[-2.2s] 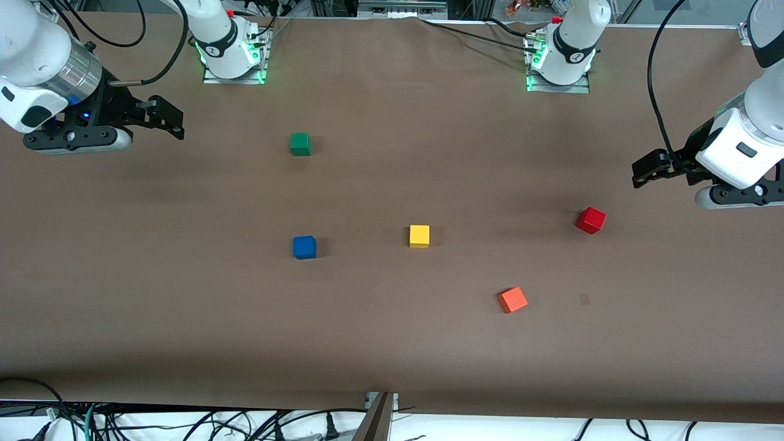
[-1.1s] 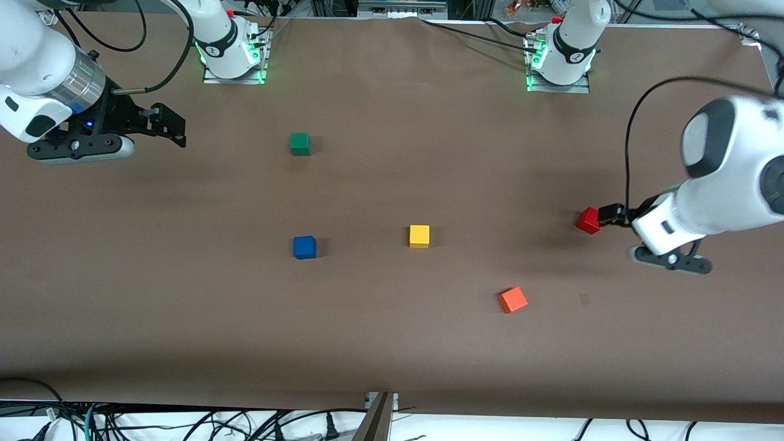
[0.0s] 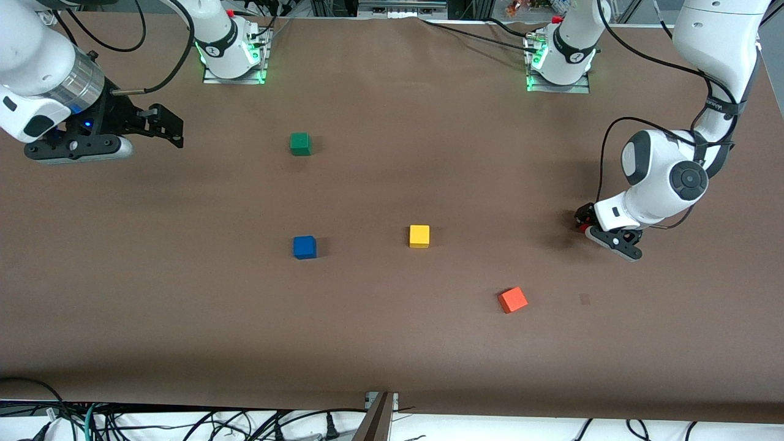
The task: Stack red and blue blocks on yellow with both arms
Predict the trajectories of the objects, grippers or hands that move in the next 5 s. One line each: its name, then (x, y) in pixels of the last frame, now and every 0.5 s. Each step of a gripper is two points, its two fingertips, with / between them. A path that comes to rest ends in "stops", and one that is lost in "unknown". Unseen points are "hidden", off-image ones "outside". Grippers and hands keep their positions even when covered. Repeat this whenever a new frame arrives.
red block: (590, 221) (589, 222) (542, 220) (487, 219) hidden hidden hidden (421, 229) stops
robot's left gripper: (579, 226)/(608, 242) (580, 217)/(609, 232) (580, 221)/(597, 230) (496, 219)/(516, 223) (430, 223)/(450, 225) (411, 226)/(430, 226) (406, 223)/(426, 224) (410, 226)/(429, 227) (406, 226)/(433, 227) (427, 246)/(463, 244) (531, 252)/(574, 242)
robot's right gripper: (131, 148)/(179, 144) (133, 149)/(180, 146) (133, 150)/(181, 146) (133, 150)/(181, 146) (133, 150)/(181, 146) (141, 150)/(188, 145) (164, 175)/(209, 169) (187, 198)/(230, 193) (256, 218)/(295, 218) (281, 243)/(314, 244) (287, 247)/(317, 249)

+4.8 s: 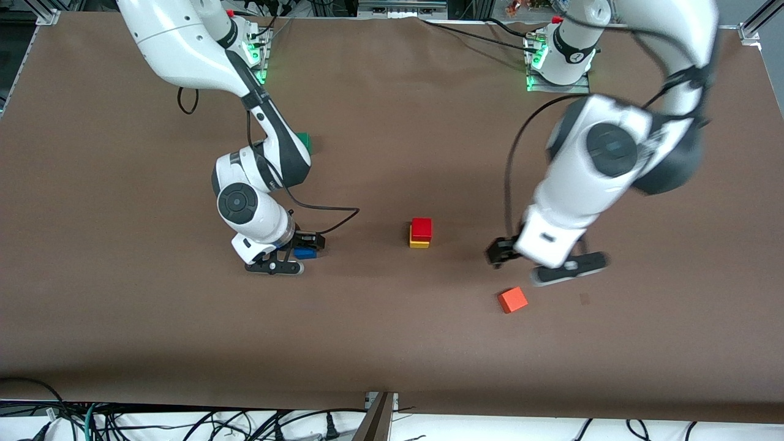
blue block: (305, 247) (307, 247) (328, 232) (401, 213) (416, 217) stops
robot's left gripper: (496, 263)/(536, 254) (596, 224)/(643, 217) (622, 208)/(669, 201) (613, 206)/(660, 200) (617, 203)/(664, 197) (633, 183)/(682, 178) stops
robot's right gripper: (283, 246)/(315, 248) (297, 246)/(317, 248) (315, 230)/(337, 230) (390, 205)/(411, 206) (402, 215)/(423, 217) (409, 221)/(430, 223) (408, 221)/(429, 222) (409, 214)/(429, 215) (411, 216)/(431, 218) (412, 218)/(432, 219) (403, 217)/(438, 220)

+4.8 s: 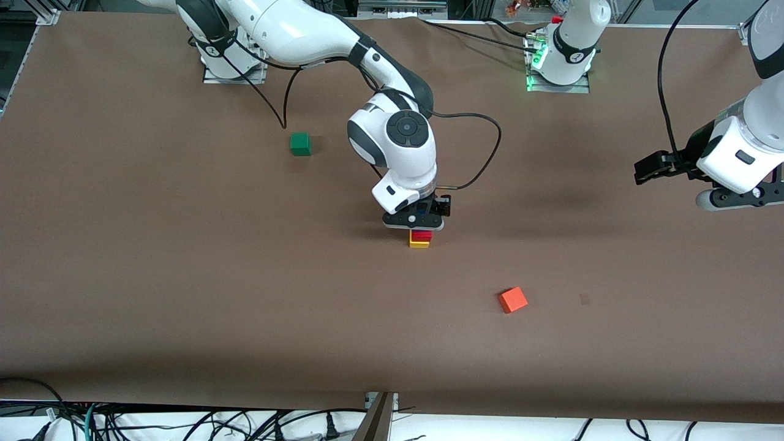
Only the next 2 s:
robot's right gripper: (405, 218)/(436, 220) (394, 217)/(429, 221) (296, 206)/(338, 213) (195, 156)/(239, 160) (156, 143)/(202, 143)

